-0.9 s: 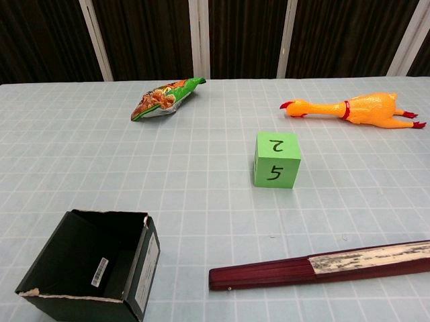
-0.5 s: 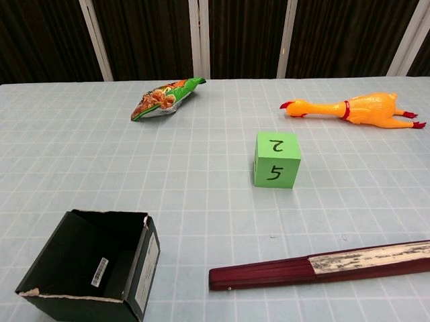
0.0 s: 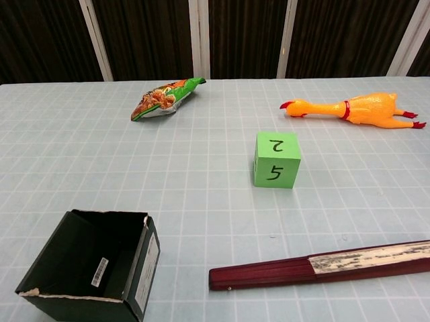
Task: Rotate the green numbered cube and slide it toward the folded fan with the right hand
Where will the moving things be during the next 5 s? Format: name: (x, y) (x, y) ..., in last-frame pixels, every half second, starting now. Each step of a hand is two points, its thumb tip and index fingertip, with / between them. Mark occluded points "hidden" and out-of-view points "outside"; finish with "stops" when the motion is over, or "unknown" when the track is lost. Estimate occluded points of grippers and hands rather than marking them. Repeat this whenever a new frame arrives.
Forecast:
green numbered cube: (276, 160) (276, 160) (276, 160) (276, 160) (276, 160) (275, 159) (270, 156) (270, 156) (269, 155) (268, 155) (263, 156)
five-fingered robot hand: outside outside (429, 124)/(392, 109) (421, 135)/(349, 131) (401, 140)/(315, 143) (381, 140)/(299, 144) (365, 131)/(288, 135) (349, 120)/(279, 125) (348, 113)/(280, 119) (350, 123)/(281, 128) (339, 123)/(271, 129)

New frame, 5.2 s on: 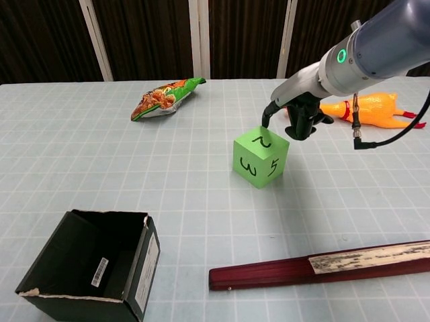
green numbered cube: (261, 156) (251, 162) (247, 168) (248, 180) (257, 189) (269, 197) (277, 202) (287, 206) stops
five-fingered robot hand: (332, 121)/(265, 127) (314, 128)/(248, 132) (298, 133)/(230, 140) (294, 142)/(223, 156) (304, 147)/(231, 170) (316, 153)/(245, 183) (323, 157)/(252, 192) (330, 164)/(257, 202) (310, 129)/(260, 144) (287, 85)/(268, 68) outside

